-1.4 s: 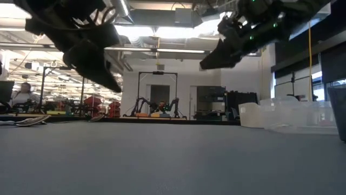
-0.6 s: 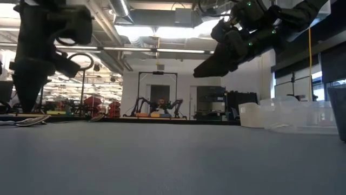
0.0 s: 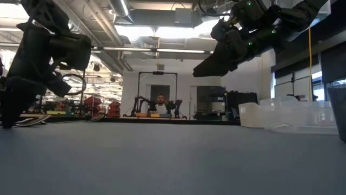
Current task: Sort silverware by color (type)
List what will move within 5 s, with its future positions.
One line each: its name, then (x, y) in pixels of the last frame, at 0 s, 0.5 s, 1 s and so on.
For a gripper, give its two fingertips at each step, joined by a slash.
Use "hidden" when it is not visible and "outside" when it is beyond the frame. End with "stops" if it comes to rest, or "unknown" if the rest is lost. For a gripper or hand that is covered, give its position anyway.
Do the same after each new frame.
silver spoon: (26, 122) (31, 120) (37, 117) (52, 110) (106, 84) (137, 70) (144, 66) (146, 64) (146, 64) hidden hidden
robot's left gripper: (1, 125)/(2, 128) (3, 129)/(2, 131) (10, 129)/(9, 129) (57, 111)/(56, 111) (114, 83)/(114, 83) (143, 66)/(143, 66) (148, 58)/(149, 58) (148, 58)/(148, 58) (148, 58)/(148, 58) (136, 57)/(133, 55) (131, 62)/(128, 61)
robot's right gripper: (194, 70)/(194, 75) (194, 70)/(194, 75) (195, 71)/(194, 76) (194, 74)/(194, 79) (184, 79)/(185, 85) (176, 51)/(176, 64) (160, 31)/(165, 43) (139, 32)/(148, 39) (145, 37)/(145, 37) (161, 31)/(161, 31) (210, 19)/(210, 19)

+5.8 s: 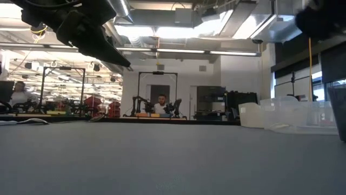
large slotted serving spoon: hidden hidden hidden hidden hidden hidden hidden (67, 53) (110, 51) (126, 49) (123, 47)
robot's left gripper: (129, 65)/(126, 63) (129, 65)/(126, 63) (128, 62)/(125, 60) (76, 62)/(64, 54) outside outside outside (73, 59)/(71, 59) (139, 41)/(139, 41) (128, 22)/(127, 22) (132, 23)/(132, 23)
robot's right gripper: (308, 31)/(308, 31) outside outside outside/(244, 4) (193, 19)/(193, 22) (193, 7)/(192, 15) (194, 15)/(191, 22) outside/(180, 10) outside/(168, 13) (169, 26)/(173, 33) outside/(149, 3)

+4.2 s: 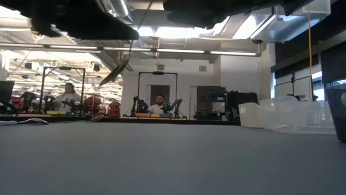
large slotted serving spoon: (128, 50) (125, 48) (122, 46) (123, 47) (145, 58) (201, 54) (259, 38) hidden hidden hidden hidden
robot's left gripper: (138, 37)/(138, 37) (127, 19)/(127, 19) (132, 24)/(132, 24) (132, 24)/(132, 24) outside (101, 18)/(92, 13) (102, 20)/(94, 16) (103, 21)/(96, 17) (104, 21)/(96, 17) (104, 20)/(96, 16) (107, 20)/(101, 16)
robot's right gripper: (165, 4)/(168, 17) (161, 5)/(164, 19) outside/(141, 0) (132, 1)/(133, 2) (140, 15)/(140, 15) (181, 25)/(181, 25) outside (328, 9)/(328, 9) outside outside (268, 28)/(272, 32)

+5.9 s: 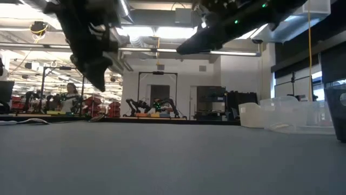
silver spoon: (86, 120) (86, 120) (86, 120) (87, 120) (89, 120) (123, 79) (134, 72) (130, 65) (126, 58) (125, 54) (126, 54)
robot's left gripper: (99, 88)/(104, 91) (85, 102)/(91, 104) (82, 116)/(87, 118) (82, 120)/(86, 122) (87, 121)/(87, 121) (129, 77)/(129, 77) (138, 69)/(138, 69) (131, 59)/(131, 59) (128, 52)/(128, 53) (129, 49)/(129, 49) (129, 49)/(129, 49)
robot's right gripper: (178, 48)/(180, 51) (177, 51)/(180, 54) (176, 48)/(178, 48) (176, 47)/(178, 47) (175, 46)/(178, 47) (175, 45)/(181, 48) (170, 29)/(173, 35) (164, 27)/(166, 32) (161, 23)/(162, 29) (141, 27)/(146, 32) (122, 26)/(130, 34)

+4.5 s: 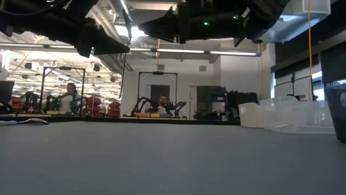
silver spoon: (125, 54) (126, 54) (125, 55) (143, 53) (211, 40) (271, 43) (307, 60) (343, 76) (339, 90) (341, 111) hidden
robot's left gripper: (129, 49)/(129, 49) (129, 49)/(129, 49) (129, 50)/(129, 50) (127, 44)/(127, 44) (117, 68)/(110, 65) (114, 67)/(106, 64) (115, 66)/(107, 63) (115, 66)/(108, 64) (113, 69)/(106, 67) (114, 69)/(108, 67) (102, 73)/(102, 70)
robot's right gripper: (141, 27)/(146, 32) (122, 26)/(130, 34) (125, 36)/(125, 36) (131, 38)/(131, 38) (177, 12)/(177, 13) outside (331, 22)/(330, 23) outside outside outside (243, 1)/(243, 4)

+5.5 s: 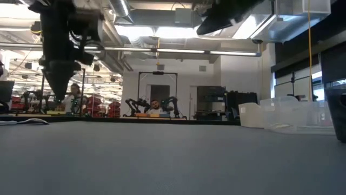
teal-handled spoon: (21, 122) (21, 122) (21, 122) (20, 121) (20, 120) (21, 117) (37, 100) (92, 73) (116, 52) (125, 34) (125, 34)
robot's left gripper: (59, 95)/(63, 98) (43, 109)/(45, 115) (38, 114)/(37, 122) (30, 118)/(28, 124) (26, 118)/(25, 121) (34, 111)/(34, 112) (50, 104)/(50, 104) (110, 65)/(110, 65) (135, 27)/(135, 27) (129, 8)/(129, 8) (130, 7)/(130, 7)
robot's right gripper: (199, 33)/(202, 33) (190, 53)/(193, 52) (190, 54)/(194, 53) (190, 53)/(194, 53) (190, 53)/(194, 53) (190, 53)/(194, 53) (190, 53)/(194, 53) (180, 58)/(184, 59) (147, 47)/(154, 51) (125, 34)/(130, 38) (123, 29)/(124, 29)

